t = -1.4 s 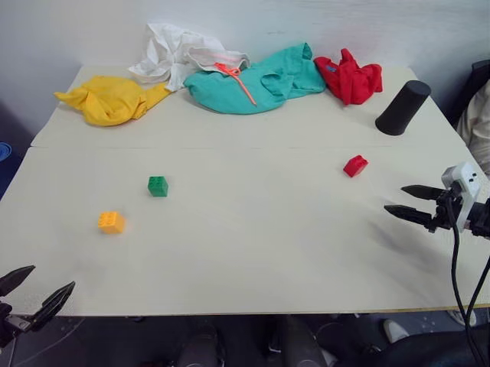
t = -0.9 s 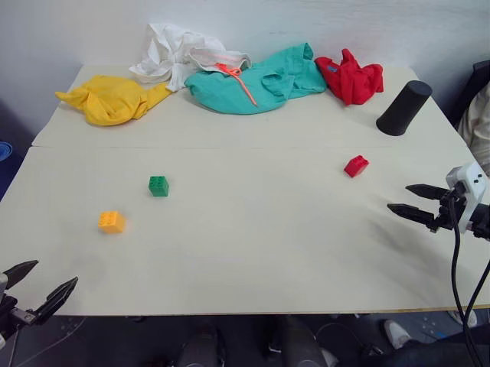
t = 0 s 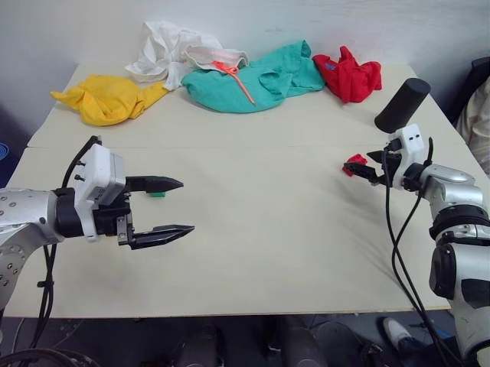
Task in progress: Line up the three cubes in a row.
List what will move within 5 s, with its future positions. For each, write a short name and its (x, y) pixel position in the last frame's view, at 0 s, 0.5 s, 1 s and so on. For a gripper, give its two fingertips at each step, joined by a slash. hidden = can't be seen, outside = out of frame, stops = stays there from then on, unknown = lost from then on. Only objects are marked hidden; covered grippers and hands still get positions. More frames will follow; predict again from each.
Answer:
red toy brick: (355, 166) (349, 167) (310, 230) (297, 249) (295, 252) stops
green toy brick: (158, 187) (158, 187) (161, 185) (162, 184) (163, 184) (168, 183) (167, 183) (164, 184) (168, 185) (189, 208) (214, 235)
yellow toy brick: hidden (111, 222) hidden hidden hidden hidden (121, 217) stops
left gripper: (184, 184)/(194, 227) (197, 177)/(206, 222) (213, 205)/(214, 252) (218, 214)/(216, 262) (204, 213)/(207, 257) (128, 203)/(153, 227) (111, 180)/(146, 189) (157, 177)/(177, 183) (163, 176)/(179, 180) (197, 199)/(204, 210) (230, 232)/(229, 248)
right gripper: (366, 154)/(344, 164) (353, 161)/(339, 169) (309, 220)/(305, 239) (291, 238)/(292, 261) (286, 231)/(290, 263) (292, 200)/(294, 236) (294, 183)/(294, 222) (293, 188)/(292, 227) (294, 187)/(291, 225) (300, 203)/(301, 244) (306, 223)/(311, 266)

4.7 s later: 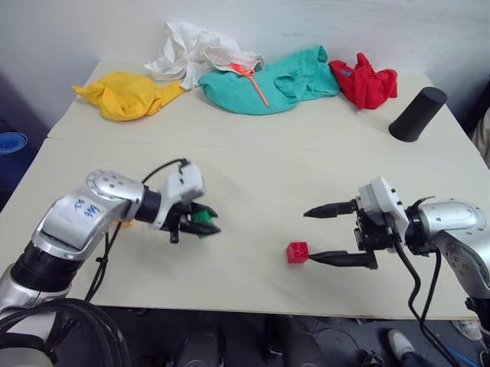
green toy brick: (203, 224) (222, 243) (224, 244) (223, 246) stops
yellow toy brick: (121, 216) (121, 216) (121, 216) (121, 216) hidden (117, 218) (117, 218) (116, 218) (127, 225) (146, 240) (149, 246)
left gripper: (217, 215)/(220, 230) (238, 243)/(234, 261) (239, 242)/(238, 257) (224, 237)/(226, 260) (155, 236)/(169, 264) (64, 243)/(98, 258) (90, 216)/(124, 221) (103, 211)/(133, 214) (128, 219)/(142, 229) (159, 234)/(158, 252) (163, 238)/(155, 263)
right gripper: (303, 215)/(308, 257) (309, 229)/(312, 271) (309, 225)/(311, 267) (304, 224)/(306, 267) (296, 217)/(300, 259) (292, 198)/(297, 240) (285, 197)/(291, 239) (281, 201)/(286, 244) (286, 208)/(293, 251) (301, 223)/(307, 265) (307, 224)/(311, 267)

